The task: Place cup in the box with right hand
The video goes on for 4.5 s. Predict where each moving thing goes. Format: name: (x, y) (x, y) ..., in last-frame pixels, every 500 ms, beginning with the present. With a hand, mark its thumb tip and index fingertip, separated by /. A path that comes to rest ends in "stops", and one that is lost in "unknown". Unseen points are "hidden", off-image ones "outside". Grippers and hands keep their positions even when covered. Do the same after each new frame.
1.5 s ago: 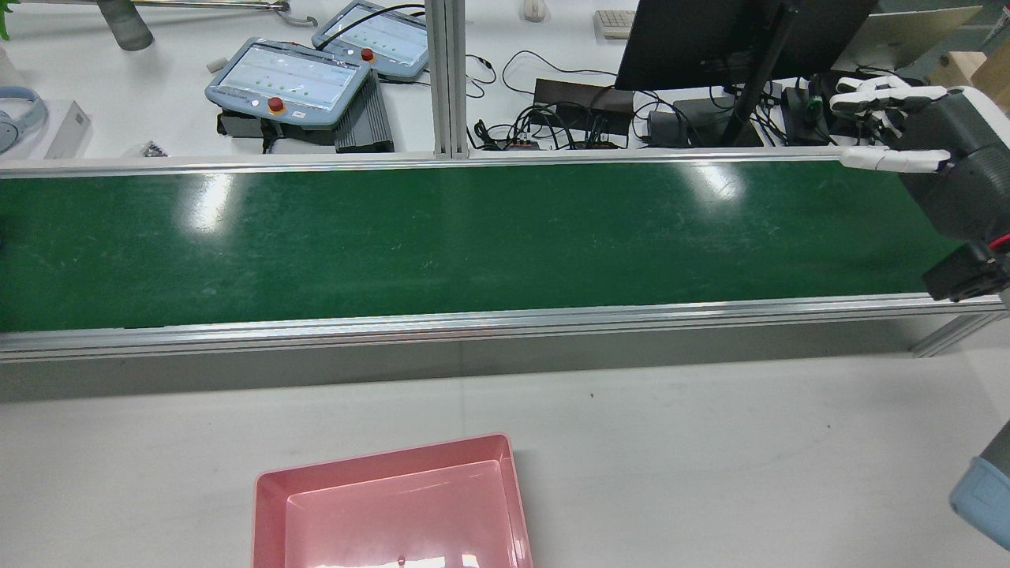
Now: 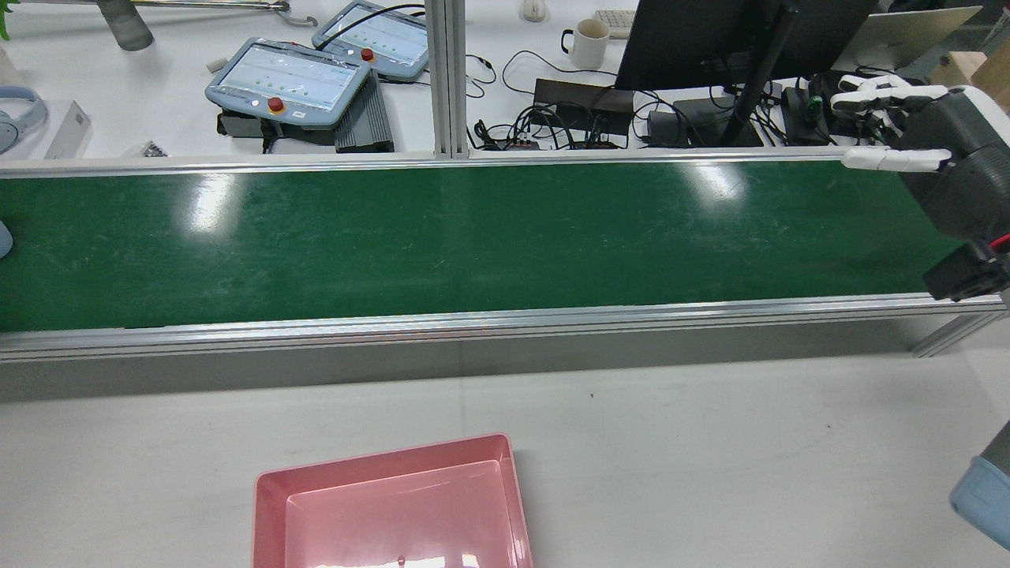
blue cup: (3, 240) (6, 238) (8, 237) (9, 235) (12, 234) (14, 232) (15, 228) (17, 226) stops
robot hand: (841, 158)/(832, 98) (841, 156)/(832, 98) (842, 159)/(832, 98) (843, 158)/(832, 98) (843, 159)/(832, 98) (843, 159)/(832, 98) (842, 160)/(829, 99) (836, 145)/(820, 100) (843, 155)/(836, 99) (880, 147)/(845, 91)

